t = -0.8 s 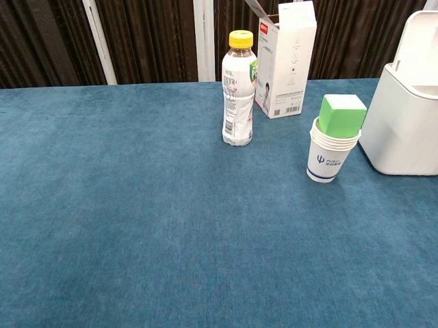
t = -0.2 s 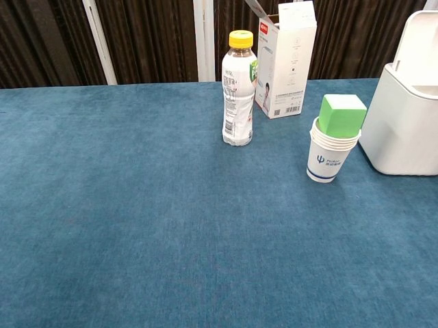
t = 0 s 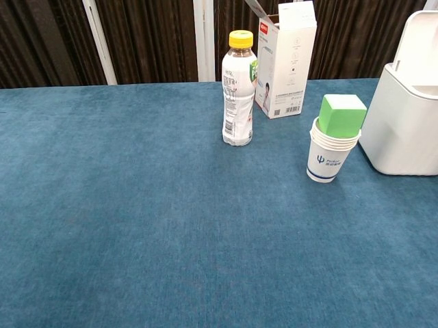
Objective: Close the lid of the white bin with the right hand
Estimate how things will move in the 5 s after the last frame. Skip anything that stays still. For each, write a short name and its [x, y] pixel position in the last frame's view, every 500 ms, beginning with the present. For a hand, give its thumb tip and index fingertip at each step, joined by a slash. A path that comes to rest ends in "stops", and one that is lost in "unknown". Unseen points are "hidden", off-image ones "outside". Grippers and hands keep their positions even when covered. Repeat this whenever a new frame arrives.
white bin lid: [422, 48] [422, 48] [422, 48] [422, 48] [421, 48] [420, 49] [423, 56] [423, 72] [420, 78] stops
right robot hand: outside outside outside [432, 28]/[434, 4] [429, 35]/[425, 10] [436, 40]/[424, 12] outside [437, 81]/[424, 75] [437, 87]/[424, 81] [437, 90]/[427, 84] [437, 90]/[429, 85]

